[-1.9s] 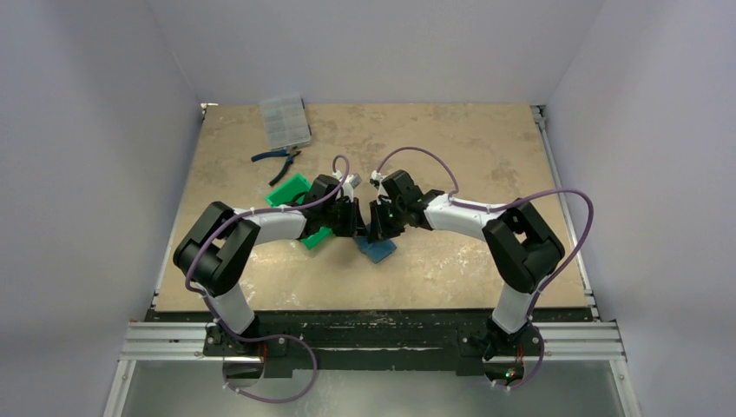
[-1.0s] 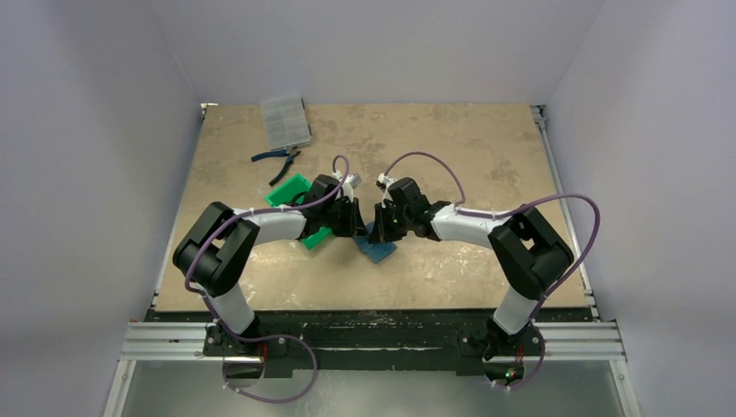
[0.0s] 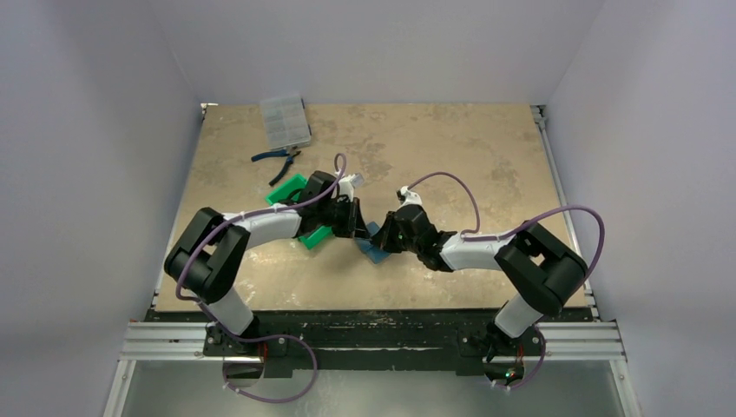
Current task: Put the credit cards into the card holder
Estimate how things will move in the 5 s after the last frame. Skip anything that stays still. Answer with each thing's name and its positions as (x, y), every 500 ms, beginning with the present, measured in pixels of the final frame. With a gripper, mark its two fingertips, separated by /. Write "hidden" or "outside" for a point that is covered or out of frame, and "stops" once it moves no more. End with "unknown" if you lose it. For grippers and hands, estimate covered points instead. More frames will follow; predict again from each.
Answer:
blue card holder: (375, 243) (375, 243) (375, 243) (375, 243) (375, 243) (375, 243) (374, 243) (371, 242) (387, 232) (443, 208) (481, 192)
robot's left gripper: (371, 238)/(371, 238) (366, 237)/(367, 237) (369, 242)/(369, 242) (370, 244)/(371, 244) (372, 246)/(373, 246) (375, 243)/(376, 243) (364, 213)/(376, 215) (321, 209)/(337, 211) (315, 216)/(331, 219) (315, 217)/(331, 219) (304, 175)/(327, 180)
robot's right gripper: (375, 242)/(375, 242) (374, 242)/(374, 242) (374, 242)/(374, 242) (374, 242)/(374, 242) (376, 242)/(378, 242) (395, 244)/(405, 245) (386, 243)/(407, 239) (364, 251)/(389, 236) (370, 229)/(399, 219) (461, 188)/(488, 201) (476, 123)/(512, 135)

